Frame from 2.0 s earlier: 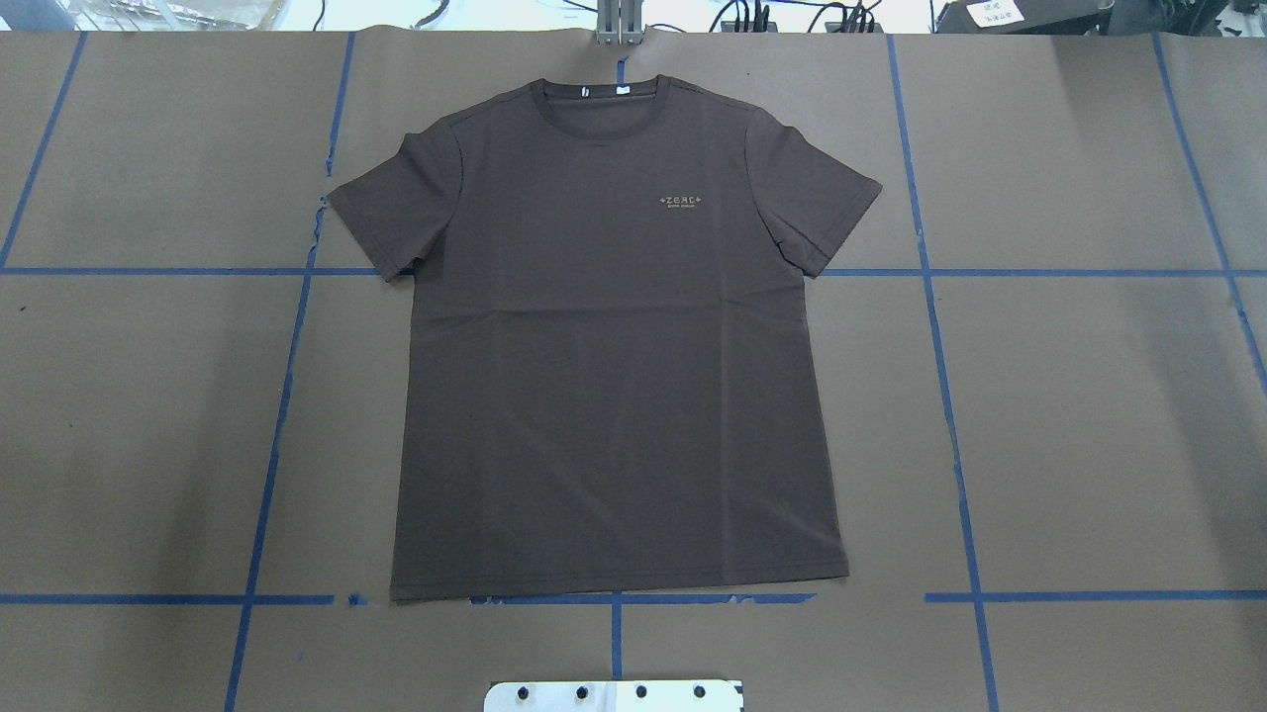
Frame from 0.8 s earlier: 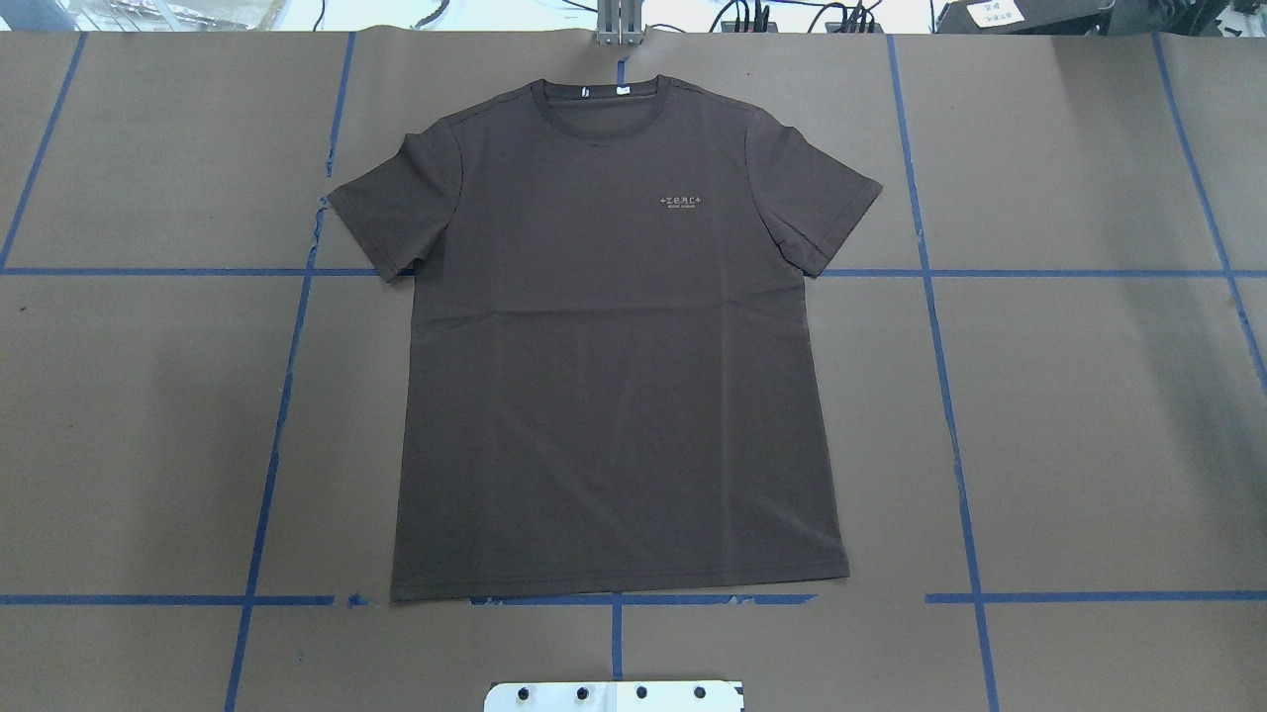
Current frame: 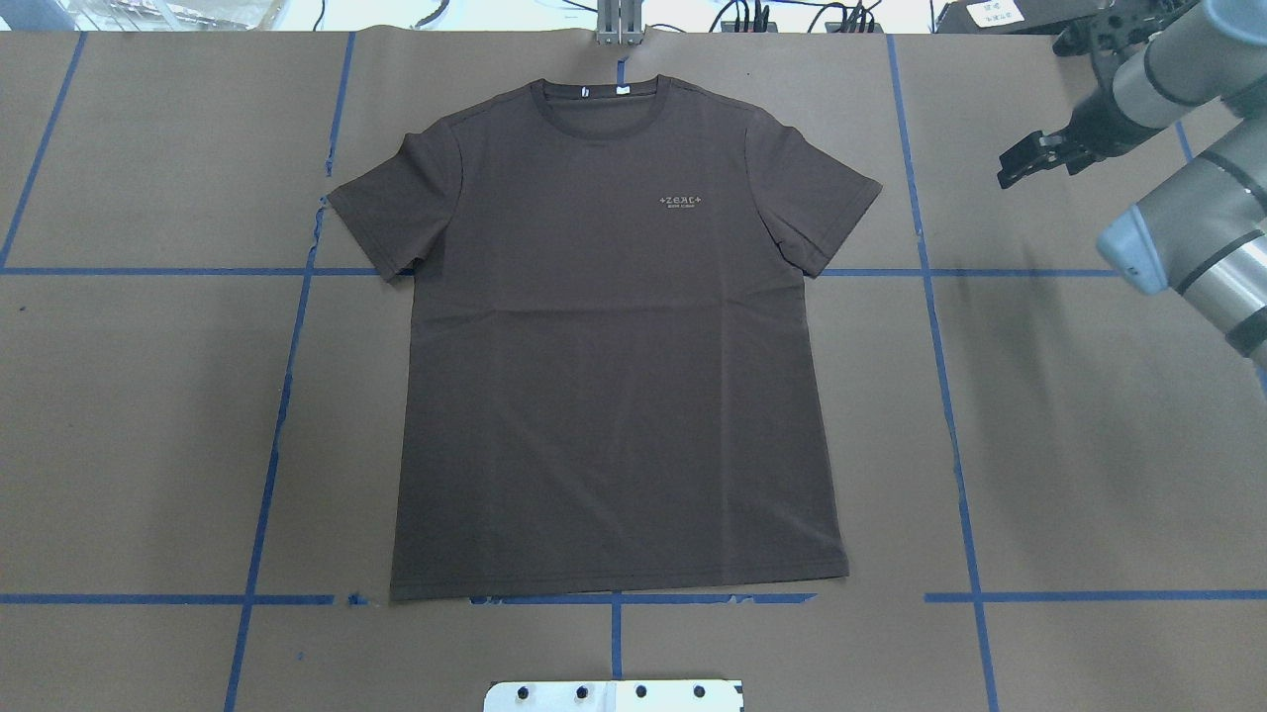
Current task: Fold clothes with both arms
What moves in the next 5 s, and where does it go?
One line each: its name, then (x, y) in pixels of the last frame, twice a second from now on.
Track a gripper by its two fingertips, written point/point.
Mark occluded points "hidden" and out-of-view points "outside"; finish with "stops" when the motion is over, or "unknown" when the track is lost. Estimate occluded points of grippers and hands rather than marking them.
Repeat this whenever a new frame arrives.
robot's right gripper: (1003, 179)/(1066, 166) (896, 172)/(958, 172) (863, 185)/(925, 186) (844, 188)/(906, 188) (836, 193)/(895, 193) (840, 197)/(886, 196) (837, 187)/(857, 187) (825, 176)/(827, 176) (788, 159)/(789, 159) (721, 148)/(722, 148) (684, 165)/(686, 165)

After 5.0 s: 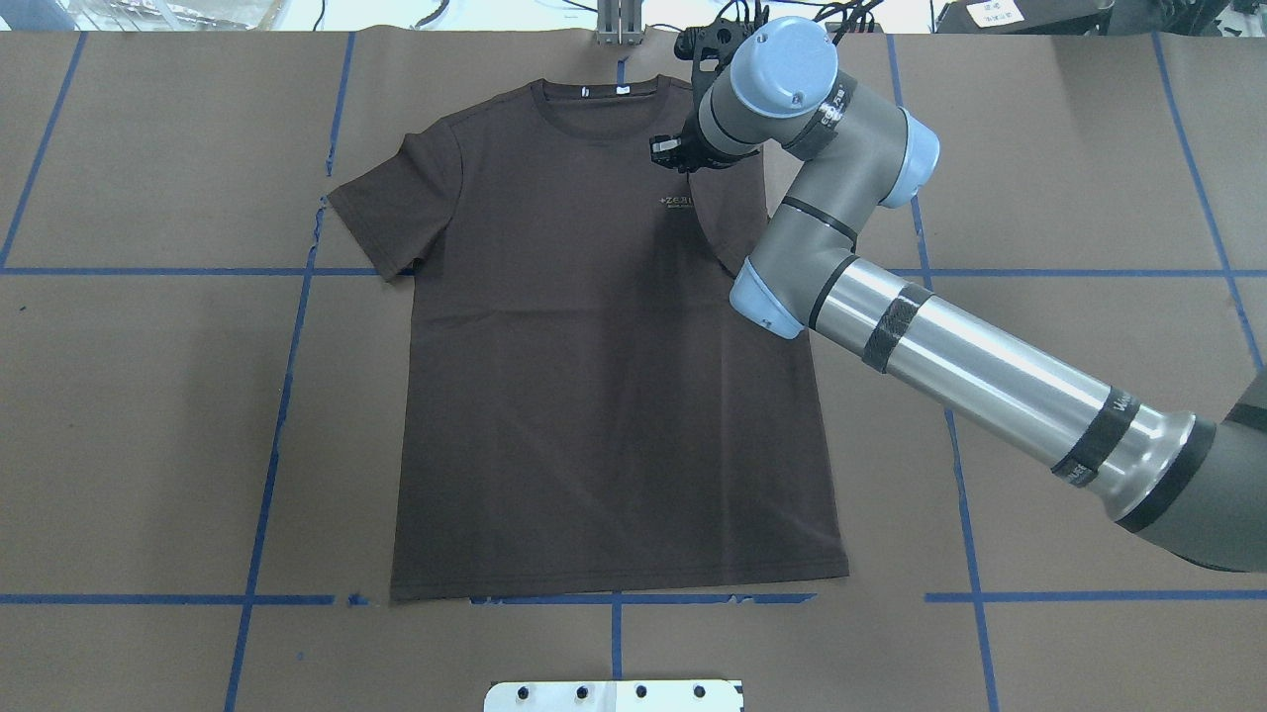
robot's left gripper: outside outside (88, 96)/(158, 107) (252, 158)/(320, 158) (301, 195)/(365, 190) (307, 199)/(370, 194) (314, 196)/(373, 192) (331, 195)/(361, 192) (349, 192)/(353, 191) (376, 172)/(378, 172) (445, 135)/(448, 135)
robot's right gripper: (684, 165)/(686, 165) (659, 164)/(711, 164) (731, 157)/(806, 166) (858, 190)/(937, 186) (884, 206)/(962, 200) stops

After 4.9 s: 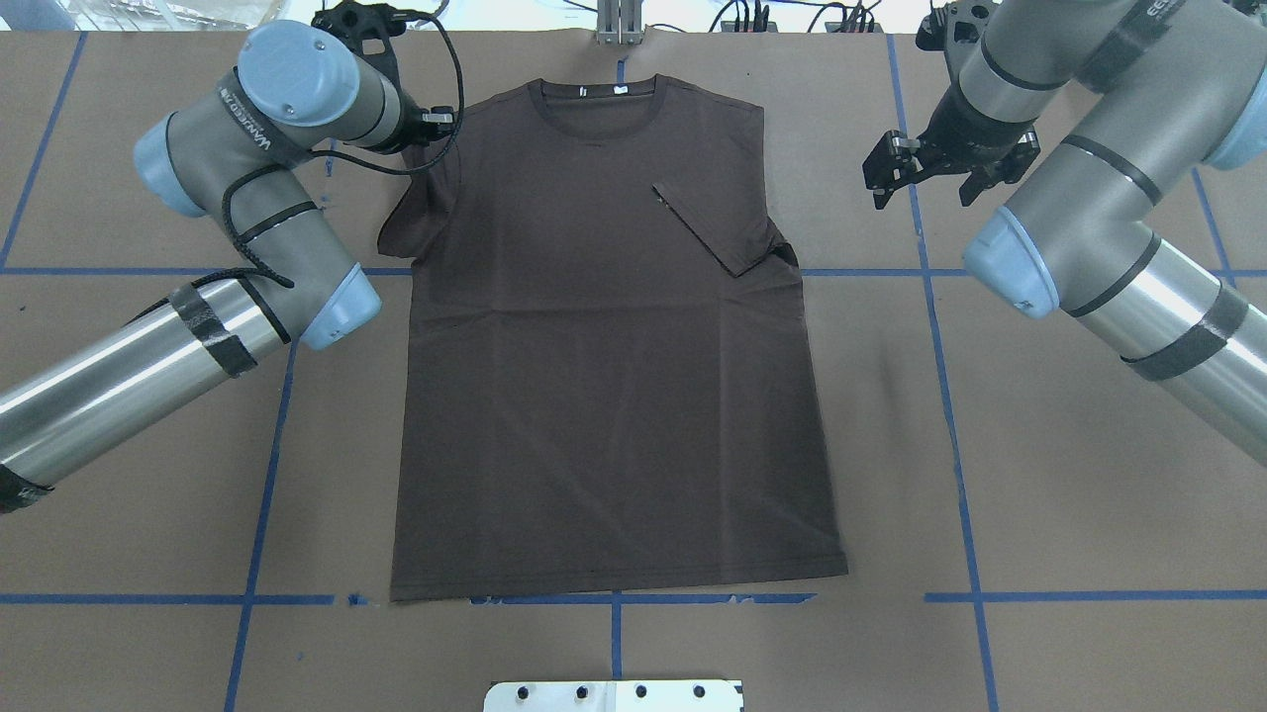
robot's left gripper: (426, 139)/(428, 139) (501, 151)/(503, 151) (514, 170)/(545, 163) (482, 204)/(551, 196) (408, 247)/(483, 249) (378, 261)/(456, 265) stops
robot's right gripper: (879, 203)/(958, 199) (880, 203)/(959, 199) (883, 206)/(962, 202) (885, 234)/(964, 233) (868, 339)/(948, 346) (842, 470)/(916, 482) (793, 543)/(871, 553) (794, 557)/(872, 566) (806, 563)/(882, 571) (813, 567)/(873, 574) (831, 573)/(849, 574)

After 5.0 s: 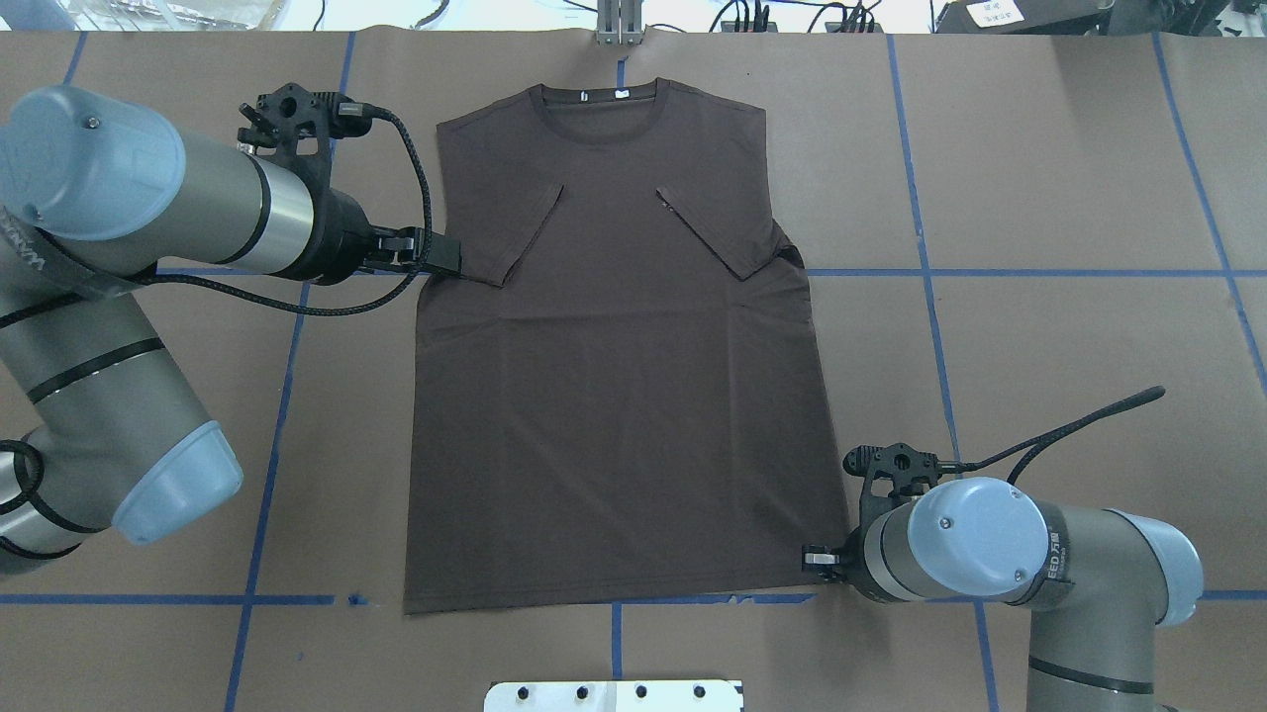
robot's left gripper: (378, 262)/(456, 266) (377, 262)/(455, 266) (386, 348)/(463, 327) (413, 556)/(486, 518) (395, 593)/(469, 553) (384, 593)/(457, 553) (382, 604)/(454, 563) (388, 633)/(460, 593) (388, 632)/(459, 593) (387, 625)/(453, 589) (400, 616)/(442, 592)
robot's right gripper: (832, 573)/(847, 574) (833, 570)/(835, 570) (824, 547)/(826, 547) (822, 525)/(823, 525) (822, 519)/(824, 519) stops

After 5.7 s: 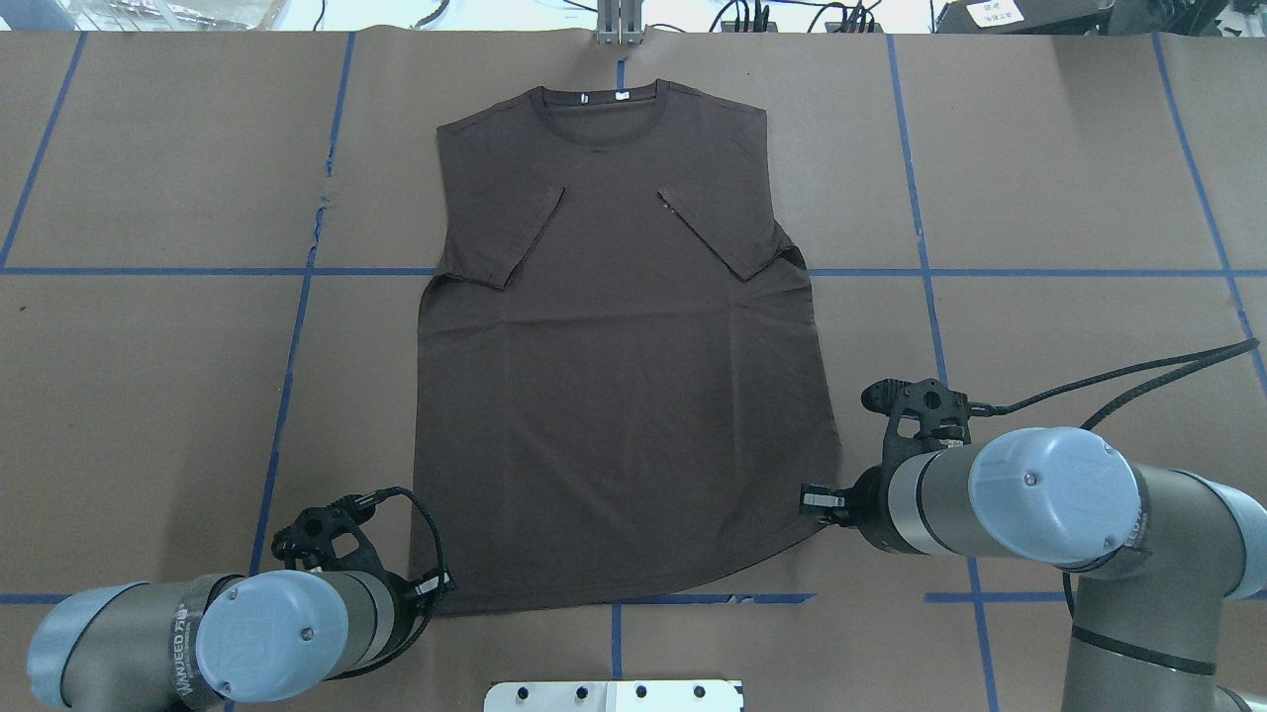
dark brown T-shirt: (620, 352) (623, 380) (626, 409) (626, 442) (621, 434) (619, 414) (623, 363) (616, 340) (616, 328) (617, 316) (619, 309)
robot's left gripper: (419, 602)/(421, 602) (419, 595)/(422, 593) (416, 613)/(419, 612) (395, 699)/(398, 698) (395, 706)/(398, 705) (380, 583)/(382, 583) (385, 453)/(388, 452) (379, 327)/(381, 326) (388, 266)/(390, 266) (382, 240)/(384, 239) (410, 223)/(412, 223)
robot's right gripper: (824, 513)/(825, 513) (826, 515)/(827, 515) (838, 570)/(839, 570) (863, 659)/(864, 659) (858, 642)/(860, 642) (834, 505)/(835, 505) (848, 388)/(850, 389) (822, 305)/(823, 306) (825, 237)/(826, 238) (812, 202)/(814, 203) (789, 178)/(790, 179)

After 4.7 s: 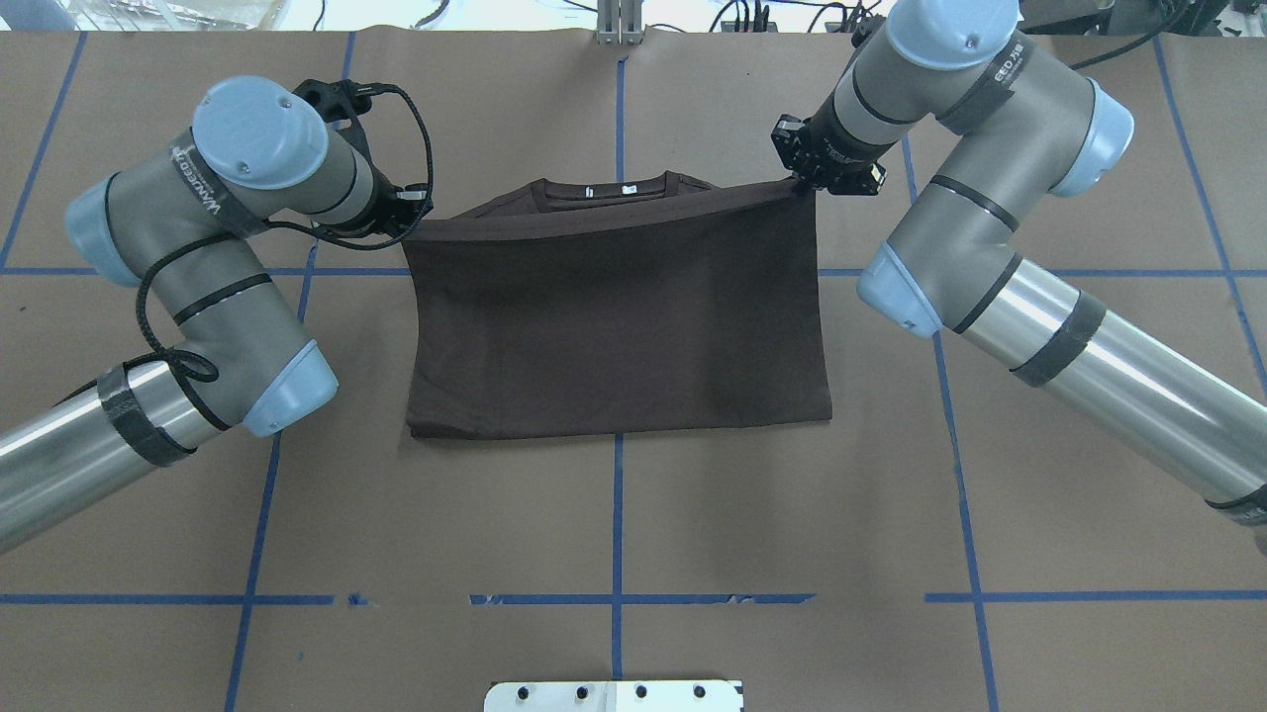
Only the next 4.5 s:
robot's left gripper: (398, 229)/(400, 228) (415, 221)/(417, 220) (417, 218)/(419, 217) (419, 216)/(421, 215) (404, 217)/(449, 205) (401, 212)/(470, 194) stops
robot's right gripper: (798, 188)/(799, 188) (785, 172)/(786, 173) (785, 172)/(787, 172) (787, 175)/(788, 176) (768, 167)/(808, 187) (792, 220)/(855, 249) (784, 332)/(854, 355) (784, 353)/(853, 372) (793, 359)/(842, 372) (814, 370)/(817, 370)

